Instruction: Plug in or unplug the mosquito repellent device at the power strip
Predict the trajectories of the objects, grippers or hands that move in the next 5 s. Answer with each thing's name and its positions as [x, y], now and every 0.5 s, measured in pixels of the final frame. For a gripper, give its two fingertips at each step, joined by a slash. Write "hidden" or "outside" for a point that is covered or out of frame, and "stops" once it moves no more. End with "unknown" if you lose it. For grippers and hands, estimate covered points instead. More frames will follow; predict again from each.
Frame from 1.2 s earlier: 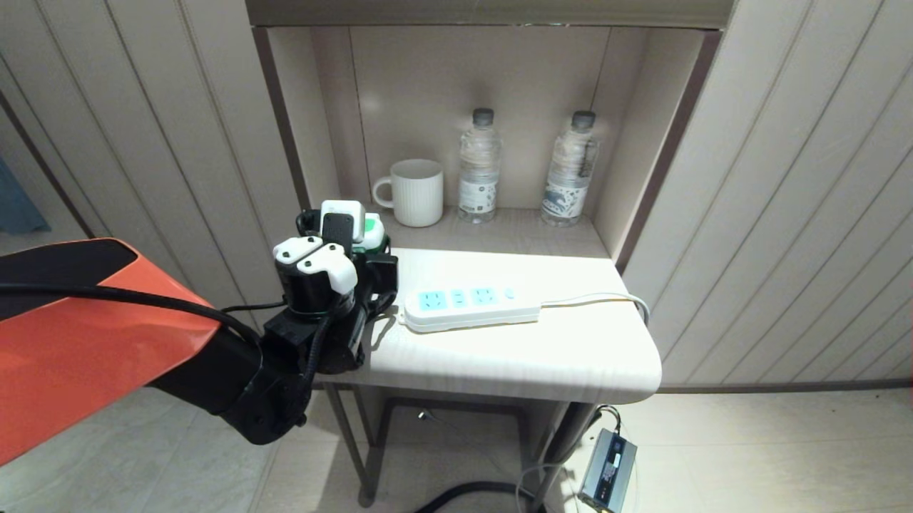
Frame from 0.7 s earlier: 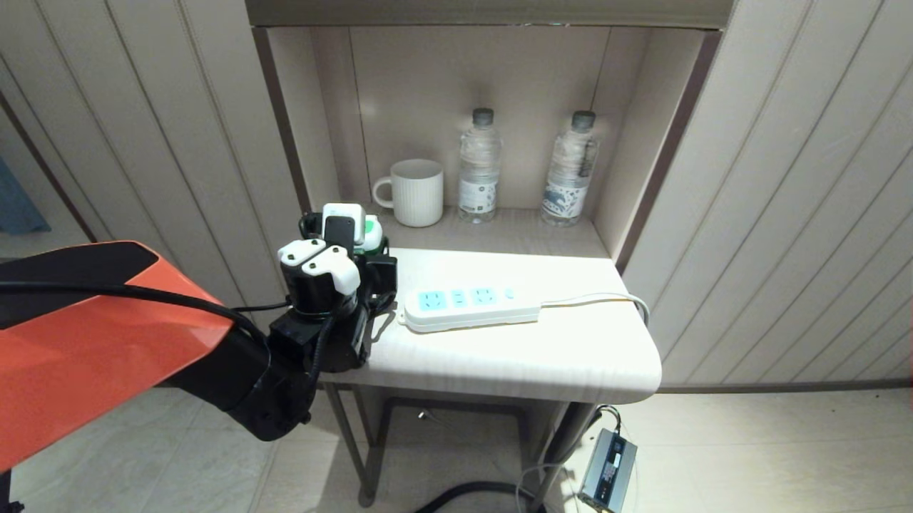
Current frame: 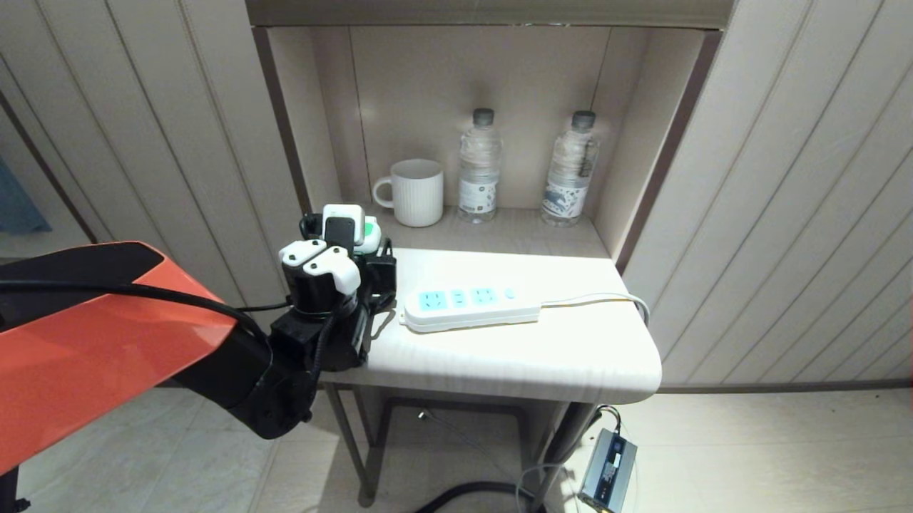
robot's left gripper: [352, 241]/[395, 243] [342, 240]/[401, 244] [314, 223]/[391, 229] [253, 199]/[324, 205] [79, 241]/[82, 241] outside outside outside stops

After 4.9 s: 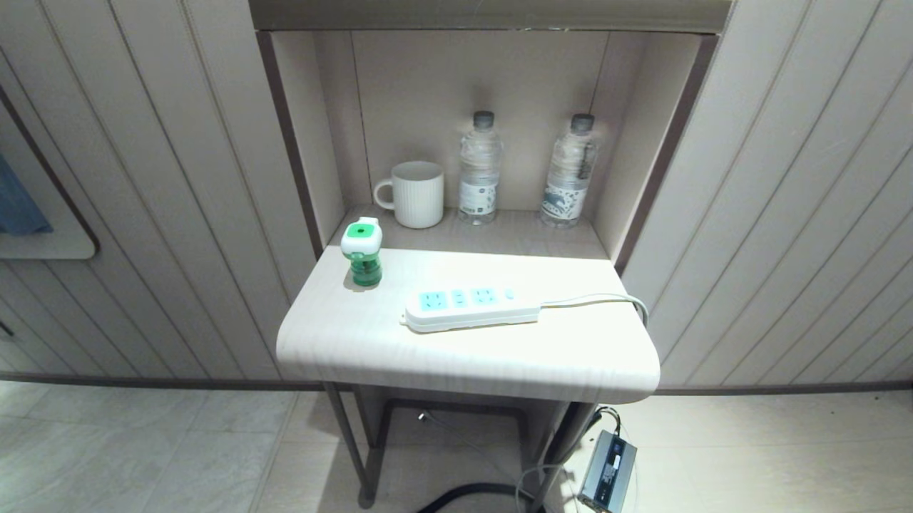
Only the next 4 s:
green and white mosquito repellent device: [362, 252] [363, 256] [367, 271] [367, 289] [361, 308] [358, 321] stops

